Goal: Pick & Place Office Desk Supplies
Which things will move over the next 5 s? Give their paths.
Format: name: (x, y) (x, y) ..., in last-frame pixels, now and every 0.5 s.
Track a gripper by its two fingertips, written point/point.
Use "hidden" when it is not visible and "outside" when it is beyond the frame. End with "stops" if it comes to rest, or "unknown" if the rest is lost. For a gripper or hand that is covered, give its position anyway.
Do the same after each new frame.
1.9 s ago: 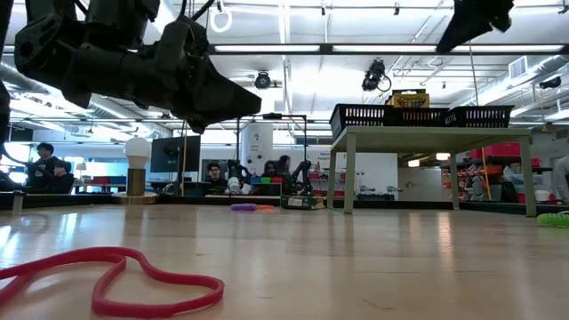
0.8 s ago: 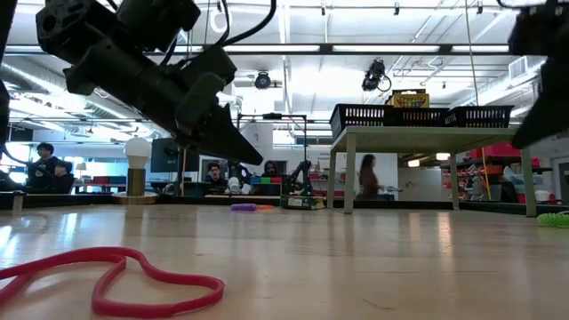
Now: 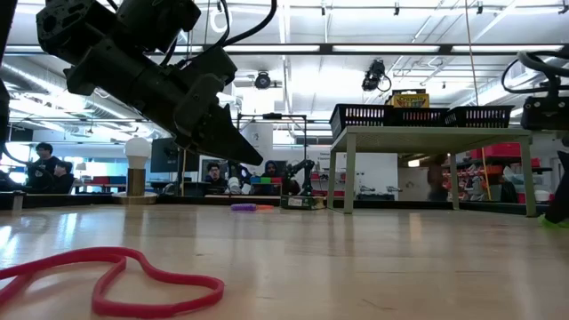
green spiral hair tie: (557, 220) (522, 175) (397, 66) hidden hidden hidden hidden hidden hidden hidden hidden
red rubber band: (105, 282) (105, 282) (105, 282) (105, 282) (105, 282) (105, 282) (105, 282) (105, 282) (103, 280) (135, 250) (308, 187)
robot's left gripper: (259, 162)/(259, 162) (257, 159)/(257, 159) (263, 159)/(263, 159) (264, 156)/(265, 156) (265, 157)/(265, 157) (246, 131)/(246, 130) (147, 81)/(141, 73) (119, 173)/(101, 166) (121, 250)/(91, 258) (146, 196)/(146, 196) (310, 147)/(310, 147)
robot's right gripper: (550, 221)/(552, 220) (529, 174)/(529, 174) (398, 55)/(399, 56) (359, 90)/(361, 90) (355, 100)/(364, 99) (369, 64)/(370, 64) (412, 72)/(412, 72) (437, 74)/(437, 75) (438, 74)/(438, 75) (441, 74)/(441, 75) (416, 100)/(410, 114)

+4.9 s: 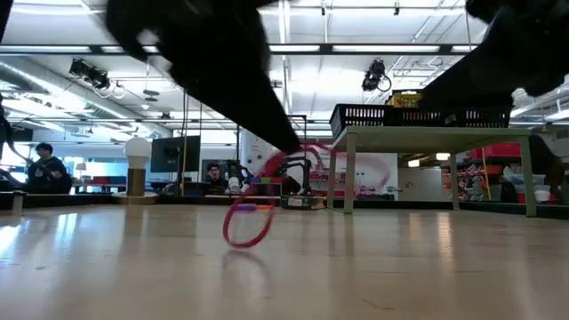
red rubber band: (300, 188) (338, 180) (377, 144) (415, 107) (446, 78) hidden hidden hidden hidden hidden hidden
robot's left gripper: (292, 146)/(292, 146) (335, 140)/(335, 140) (331, 135)/(332, 135) (300, 108)/(302, 111) (303, 128)/(303, 125) (287, 122)/(286, 116) (287, 122)/(286, 115) (281, 148)/(283, 142) (277, 136)/(281, 133) (260, 166)/(260, 165) (265, 161)/(266, 160)
robot's right gripper: (426, 93)/(422, 102) (363, 142)/(360, 163) (334, 144)/(334, 146) (353, 117)/(353, 117) (430, 67)/(430, 67) (460, 78)/(460, 78) (466, 93)/(467, 92) (458, 107)/(468, 99) (465, 92)/(473, 87) (437, 60)/(437, 60) (441, 47)/(441, 47)

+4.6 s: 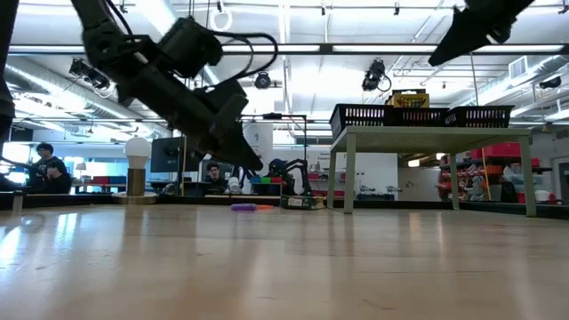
yellow and green crayon box: (301, 203) (301, 203) (301, 203) (296, 203) (273, 173) (290, 136) (322, 115) (358, 113) (367, 97) (376, 81) (404, 51)
orange rubber band: (261, 207) (261, 207) (261, 207) (260, 207) (236, 204) stops
robot's left gripper: (260, 167)/(260, 167) (266, 166)/(269, 165) (282, 193)/(293, 190) (275, 201)/(278, 200) (251, 162)/(252, 162) (259, 131)/(259, 131) (296, 128)/(296, 128) (336, 114)/(337, 114) (339, 110)/(340, 109) (326, 105)/(338, 104) (309, 105)/(317, 98)
robot's right gripper: (432, 62)/(432, 62) (445, 48)/(445, 48) (446, 56)/(446, 56) (446, 56)/(446, 56) (454, 57)/(454, 58) (475, 59)/(475, 60) (413, 49)/(417, 64) (377, 61)/(388, 81) (367, 82)/(375, 98) (370, 79)/(372, 84) (404, 29)/(404, 32)

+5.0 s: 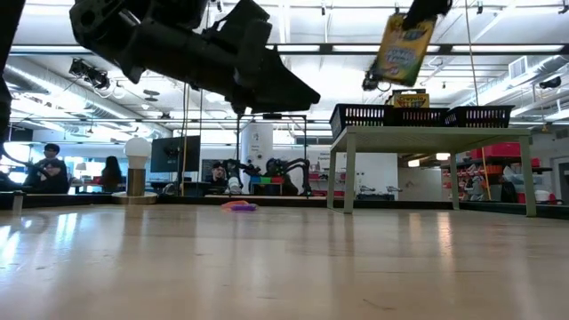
yellow and green crayon box: (403, 50) (418, 72) (416, 87) (413, 100) stops
robot's left gripper: (309, 105)/(318, 98) (313, 100)/(321, 91) (313, 102)/(321, 92) (312, 104)/(320, 96) (282, 109)/(287, 108) (242, 160)/(243, 160) (227, 182)/(233, 181) (231, 198)/(241, 197) (245, 198)/(247, 200) (249, 200)/(249, 204) (244, 199)/(246, 202)
robot's right gripper: (401, 32)/(401, 35) (415, 52)/(414, 52) (411, 74)/(409, 73) (413, 76)/(411, 73) (412, 53)/(412, 52) (403, 55)/(403, 55) (445, 90)/(445, 90) (446, 82)/(446, 83) stops

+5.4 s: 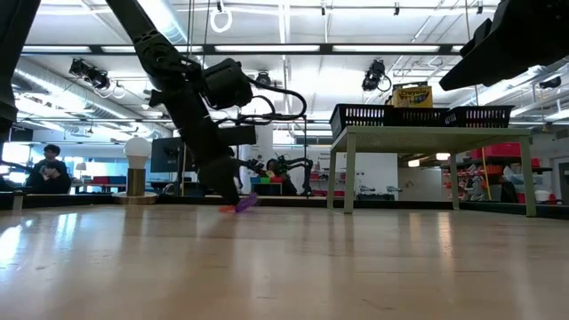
orange rubber band: (234, 206) (236, 177) (262, 143) (306, 155) (315, 151) (324, 147) (390, 51) (430, 67) (454, 76) hidden hidden
robot's left gripper: (235, 202)/(236, 204) (236, 166)/(236, 166) (264, 126)/(264, 126) (301, 131)/(300, 131) (305, 130)/(305, 130) (309, 124)/(307, 121) (293, 98)/(291, 92) (287, 114)/(286, 110) (287, 115)/(286, 111) (287, 118)/(286, 114) (262, 150)/(266, 149)
robot's right gripper: (446, 82)/(446, 83) (447, 84)/(447, 84) (424, 110)/(420, 111) (345, 136)/(347, 129) (311, 132)/(314, 129) (318, 127)/(318, 127) (393, 45)/(393, 45) (434, 24)/(434, 24) (460, 82)/(460, 82) (459, 105)/(465, 99) (457, 106)/(471, 95)

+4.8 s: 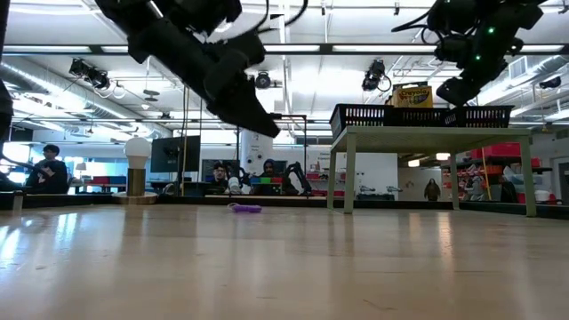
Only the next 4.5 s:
purple spiral hair tie: (247, 209) (247, 209) (247, 209) (247, 209) (247, 209) (247, 209) (246, 209) (255, 182) (288, 119) (331, 79)
robot's left gripper: (275, 134)/(277, 132) (260, 156)/(264, 152) (258, 159)/(263, 155) (256, 161)/(260, 157) (242, 171)/(247, 169) (232, 197)/(239, 197) (239, 210)/(246, 210) (251, 189)/(251, 189) (282, 104)/(283, 104) (323, 73)/(324, 73)
robot's right gripper: (460, 102)/(473, 90) (450, 102)/(470, 97) (468, 99)/(485, 95) (470, 113)/(492, 106) (473, 84)/(480, 83) (460, 74)/(460, 75) (457, 56)/(457, 56) (456, 88)/(457, 88) (453, 137)/(453, 138) (450, 141)/(450, 141)

